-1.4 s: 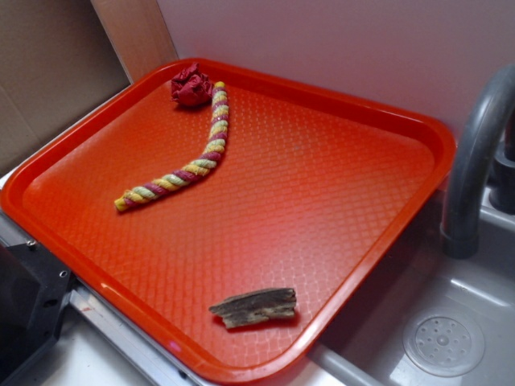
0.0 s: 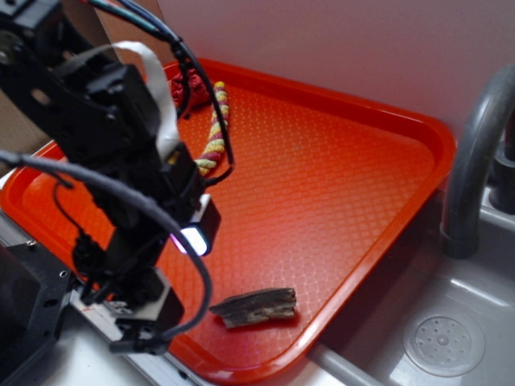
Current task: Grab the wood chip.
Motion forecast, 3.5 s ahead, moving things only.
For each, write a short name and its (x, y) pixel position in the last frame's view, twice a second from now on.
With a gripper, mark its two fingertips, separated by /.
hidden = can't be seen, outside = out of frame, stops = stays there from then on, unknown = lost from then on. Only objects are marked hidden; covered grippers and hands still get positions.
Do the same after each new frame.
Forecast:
wood chip: (256, 308) (256, 308) (256, 308) (257, 307) (263, 302) (220, 280) (146, 247) (59, 87)
robot's right gripper: (205, 251)/(173, 324) (223, 237)/(196, 301) (229, 253)/(220, 321) (229, 254)/(221, 321) (287, 282)/(292, 345) (297, 300)/(302, 336) (234, 270)/(237, 297) (105, 78)/(117, 84)

